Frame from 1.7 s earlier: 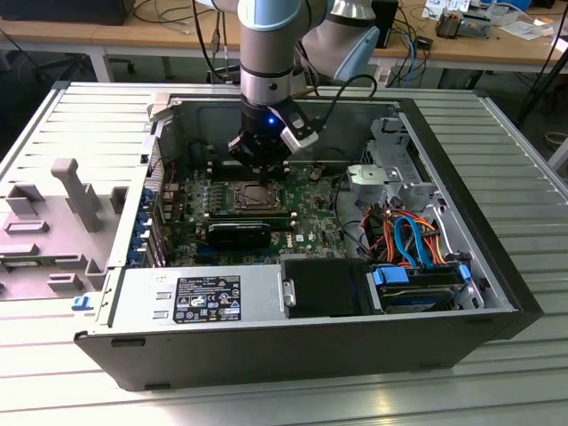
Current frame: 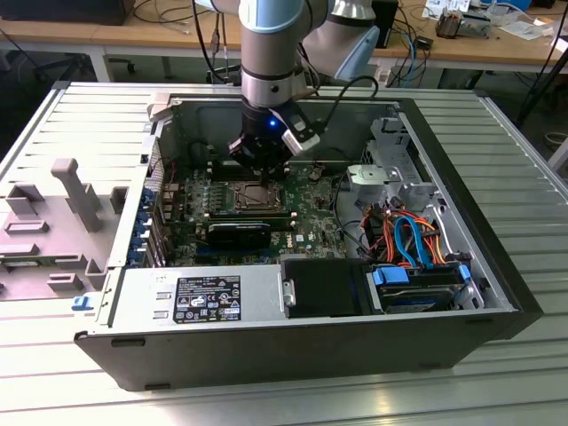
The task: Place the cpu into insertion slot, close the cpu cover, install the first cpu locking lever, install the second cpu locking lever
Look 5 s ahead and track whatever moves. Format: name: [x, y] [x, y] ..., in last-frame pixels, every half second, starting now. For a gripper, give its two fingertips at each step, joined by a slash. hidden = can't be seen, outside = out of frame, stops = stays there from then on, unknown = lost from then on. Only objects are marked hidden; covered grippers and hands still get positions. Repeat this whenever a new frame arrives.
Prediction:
gripper: [264, 183]/[263, 183] [265, 183]/[265, 183] [268, 183]/[267, 183] [268, 184]/[268, 184] [268, 185]/[268, 185] [268, 183]/[268, 183] [269, 182]/[268, 182] [267, 184]/[267, 184] [261, 184]/[260, 184] [249, 184]/[249, 184] [240, 184]/[240, 184]

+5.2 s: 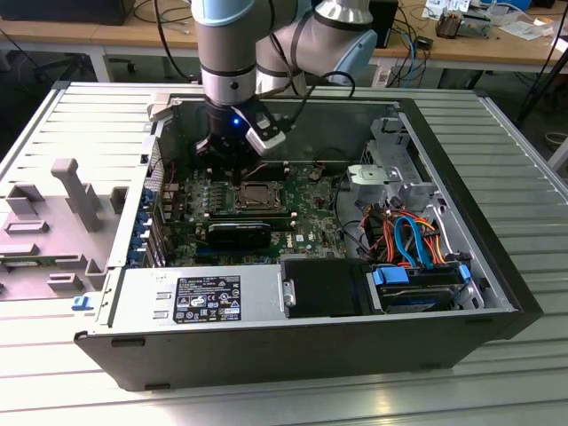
gripper: [237, 184]/[237, 184] [235, 178]/[234, 178] [235, 178]/[234, 178] [236, 179]/[236, 179] [239, 179]/[239, 179] [241, 179]/[240, 179] [243, 180]/[243, 180] [246, 180]/[245, 180] [249, 180]/[249, 180] stops

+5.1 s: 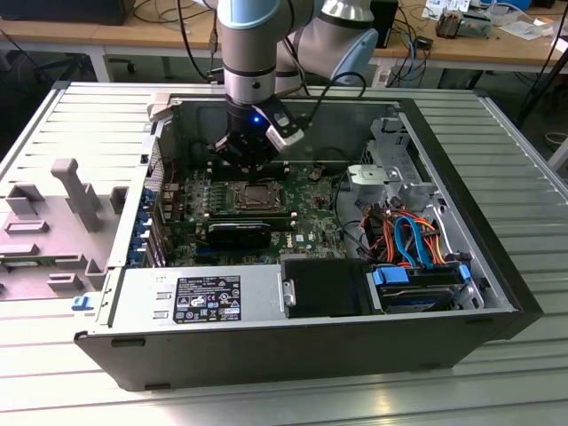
gripper: [252, 180]/[252, 180] [254, 180]/[254, 180] [256, 180]/[256, 180] [258, 180]/[258, 180] [262, 180]/[262, 180] [265, 180]/[264, 180] [267, 180]/[266, 180] stops

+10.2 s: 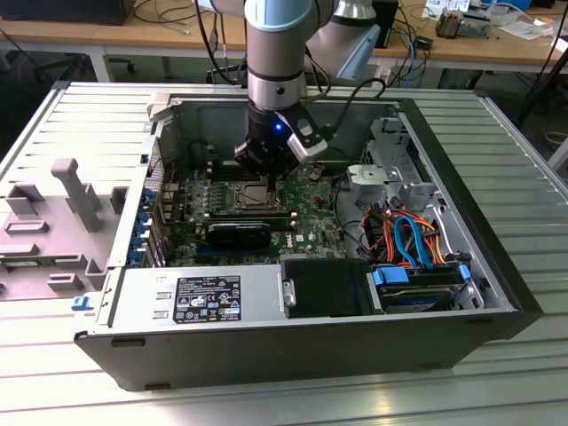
gripper: [271, 189]/[270, 189] [271, 190]/[271, 190] [271, 185]/[271, 186] [271, 184]/[271, 184] [271, 184]/[271, 184] [271, 184]/[271, 184] [271, 186]/[271, 186] [272, 190]/[272, 190] [273, 194]/[272, 194] [275, 197]/[275, 197] [275, 203]/[275, 203]

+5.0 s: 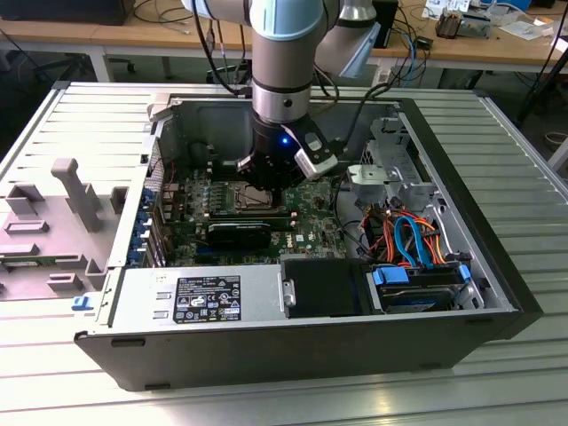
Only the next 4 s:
gripper: [275, 203]/[275, 203] [275, 207]/[275, 207] [275, 209]/[275, 209] [276, 211]/[275, 211] [279, 210]/[278, 210] [277, 209]/[277, 209] [269, 209]/[268, 209] [261, 211]/[261, 211] [256, 211]/[255, 211]

